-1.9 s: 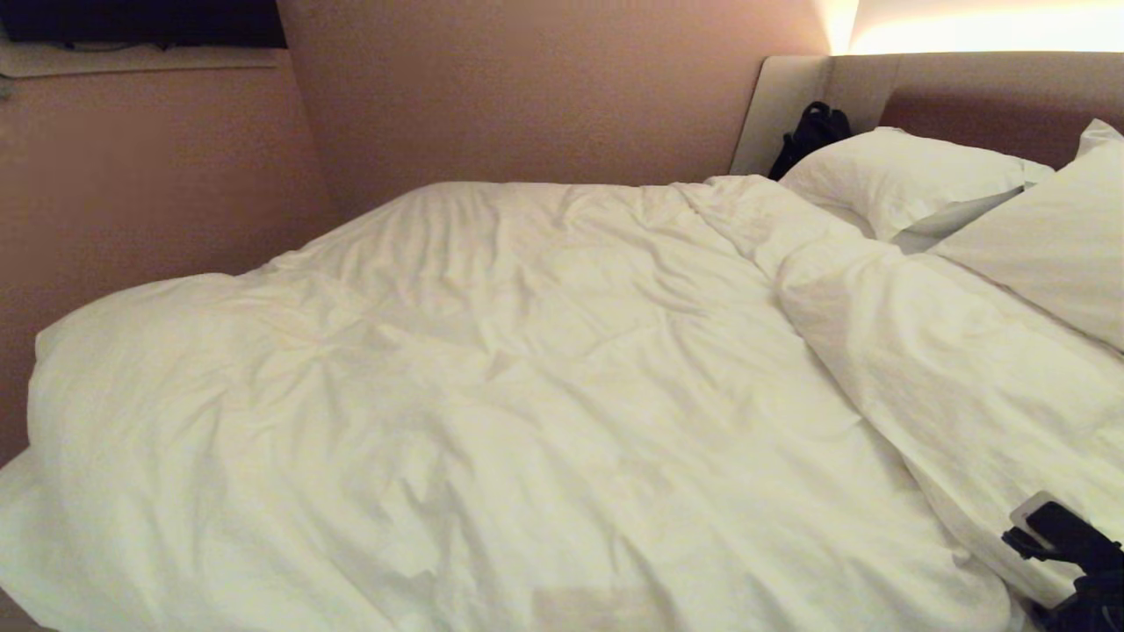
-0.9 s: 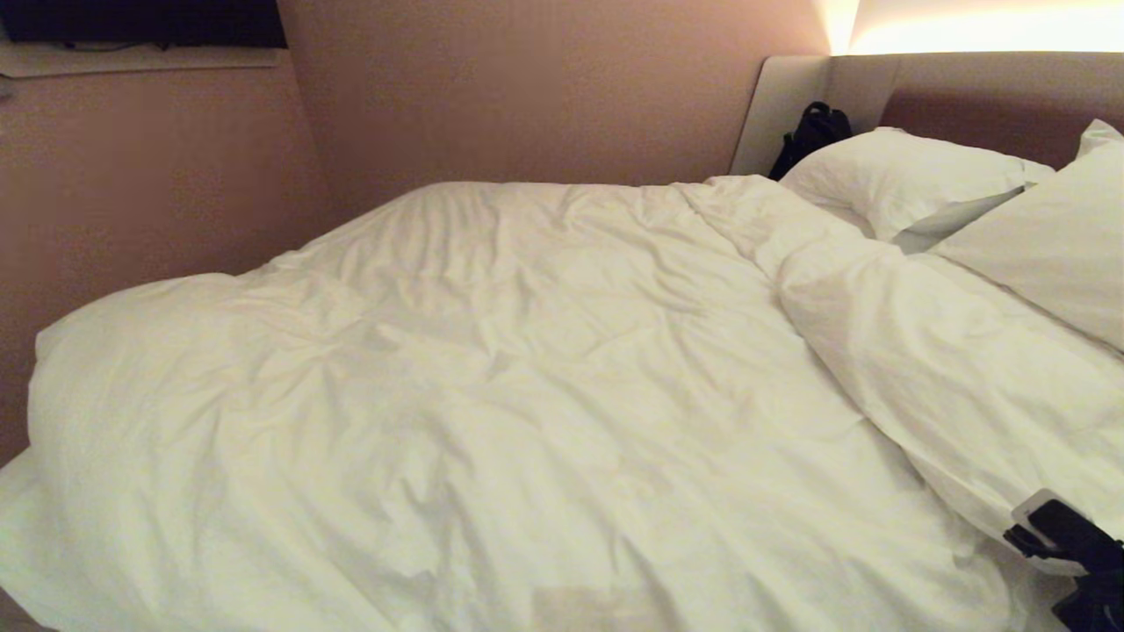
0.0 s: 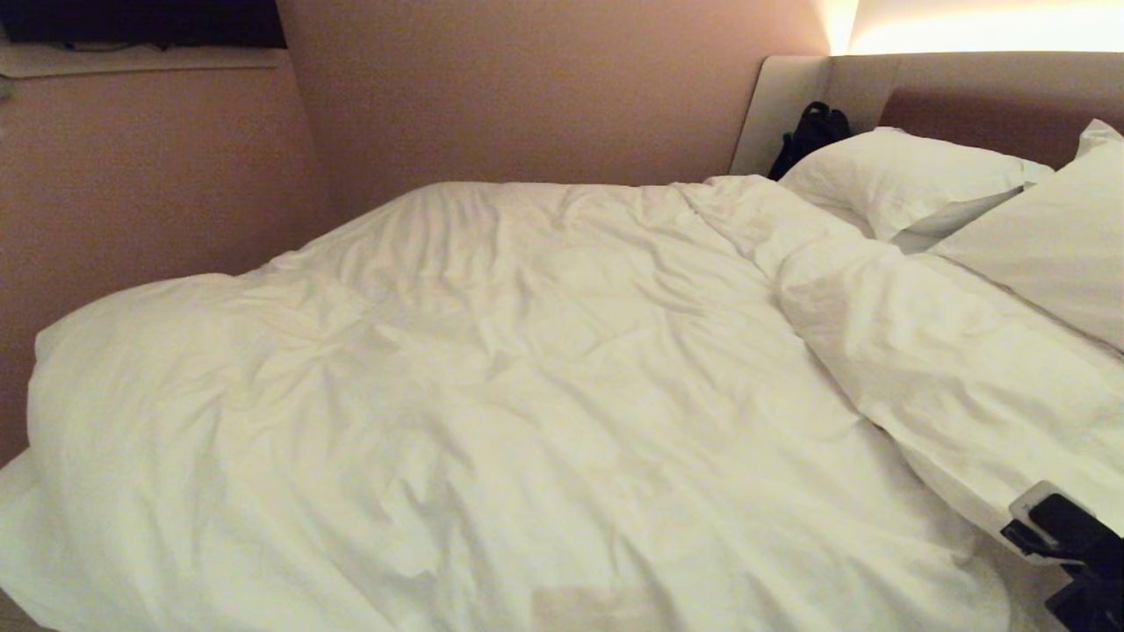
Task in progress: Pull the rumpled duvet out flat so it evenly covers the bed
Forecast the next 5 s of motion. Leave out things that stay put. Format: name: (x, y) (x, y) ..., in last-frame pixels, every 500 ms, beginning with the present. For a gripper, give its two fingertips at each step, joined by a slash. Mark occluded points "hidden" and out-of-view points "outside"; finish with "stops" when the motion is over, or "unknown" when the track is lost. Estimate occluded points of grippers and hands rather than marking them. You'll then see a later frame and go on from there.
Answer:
robot's right gripper: (1065, 561)/(1065, 561) (1030, 546)/(1030, 545) (989, 534)/(989, 534) (954, 546)/(954, 545) (936, 567)/(968, 542) (911, 526)/(973, 491) (880, 452)/(944, 412) (940, 305)/(998, 300) (1056, 363)/(1056, 363) outside outside

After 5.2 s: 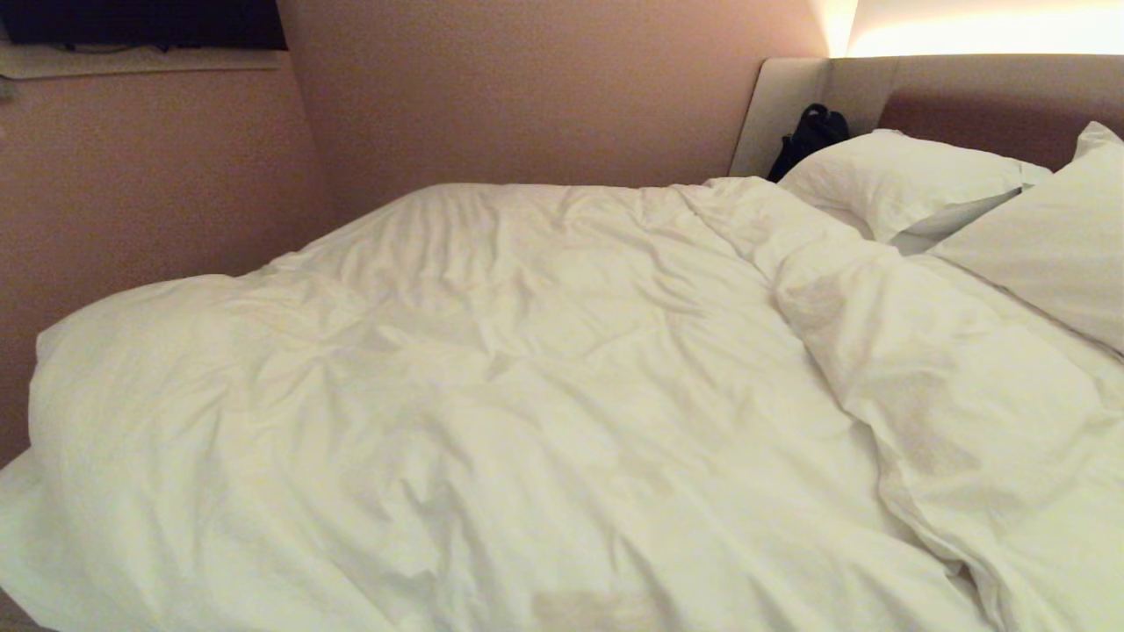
white duvet: (555, 423) (555, 423) (555, 423) (555, 423) (555, 423) (555, 423) (555, 423) (555, 423) (555, 423) (555, 423) (600, 423)

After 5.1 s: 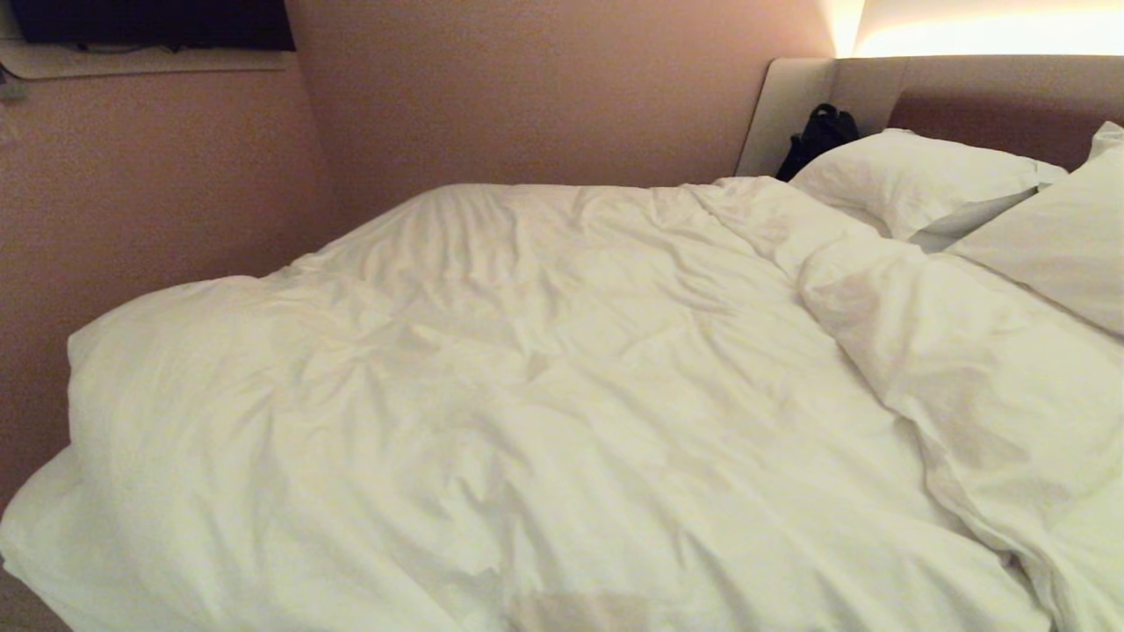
white duvet: (606, 423) (654, 420) (698, 416) (738, 412) (778, 408) (811, 404) (836, 398) (858, 391) (872, 386) stops

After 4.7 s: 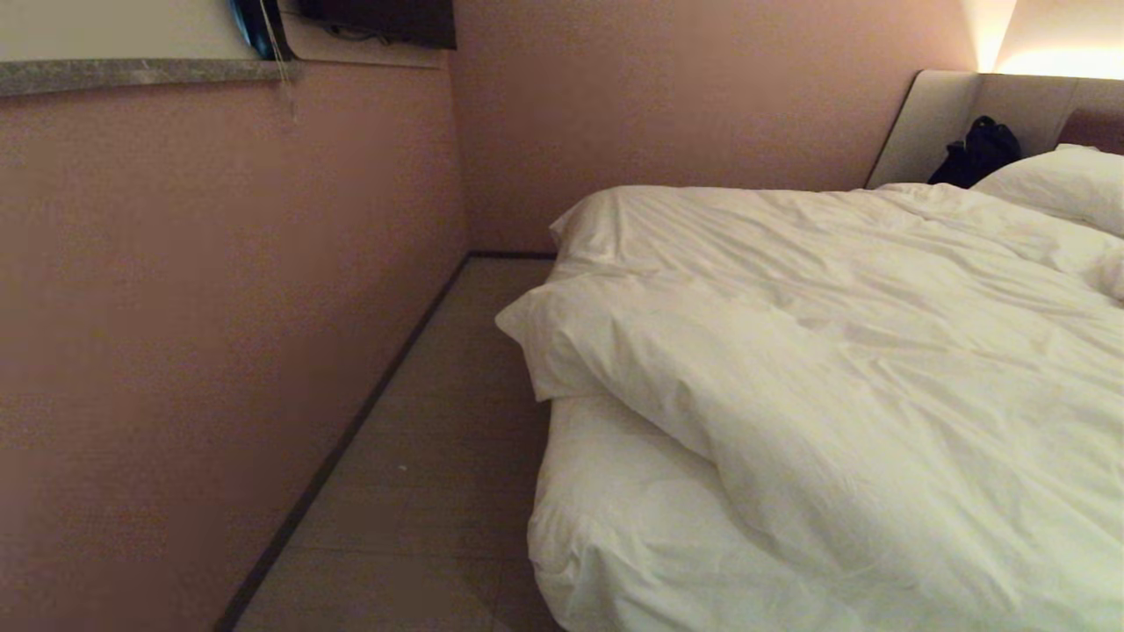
robot's right gripper: outside outside outside outside (1010, 544)/(1010, 544) (841, 456)/(841, 456) (776, 450)/(781, 447) (730, 459)/(779, 426) (717, 463)/(780, 420) (710, 470)/(777, 426) (705, 475)/(771, 431)

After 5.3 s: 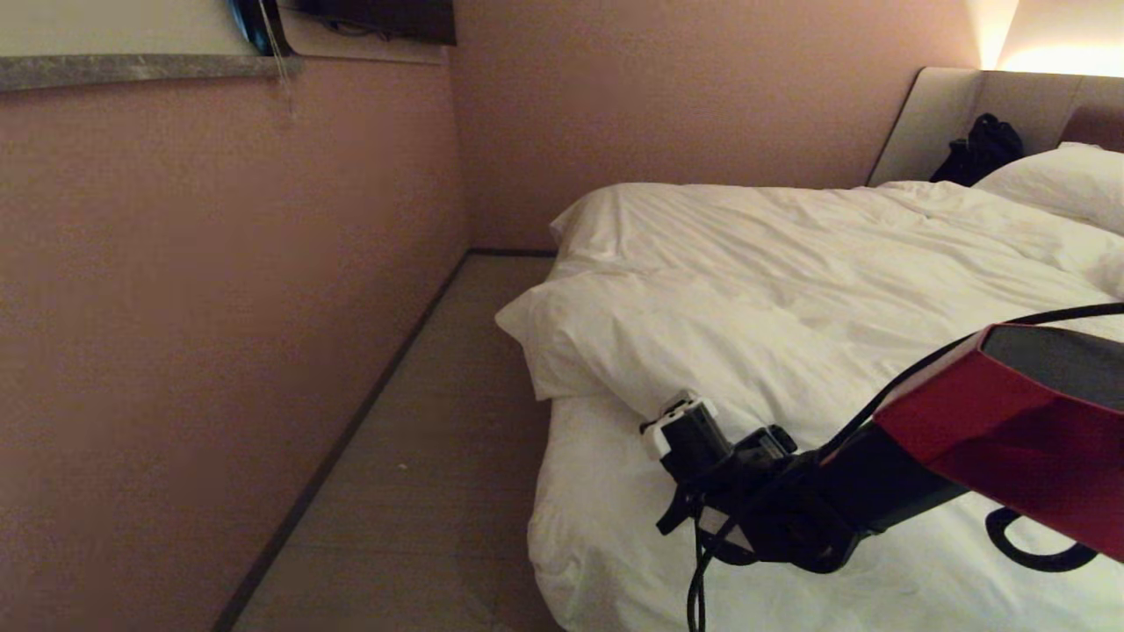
white duvet: (875, 384) (875, 384) (875, 383) (881, 375) (891, 351) stops
robot's right gripper: (708, 472)/(773, 429) (728, 464)/(794, 424) (740, 452)/(781, 429) (787, 399)/(788, 398) (921, 310)/(923, 310) (993, 329)/(995, 329) (985, 361)/(988, 361) (936, 362)/(991, 361) (847, 316)/(925, 316) (772, 380)/(826, 374) (783, 420)/(783, 420)

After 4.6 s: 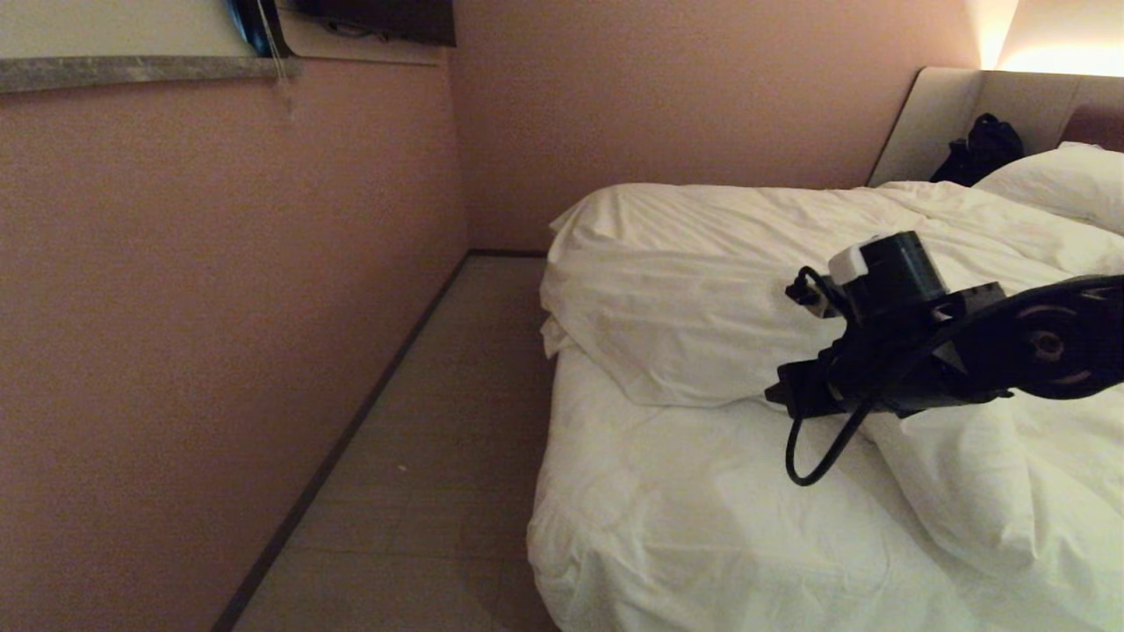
robot's right gripper: (771, 393)/(817, 386) (779, 419)/(779, 419) (750, 407)/(751, 407) (724, 399)/(734, 398) (695, 393)/(740, 389) (690, 374)/(745, 371) (704, 372)/(761, 371) (718, 381)/(752, 381) (738, 353)/(738, 353) (717, 316)/(717, 316) (646, 315)/(647, 315)

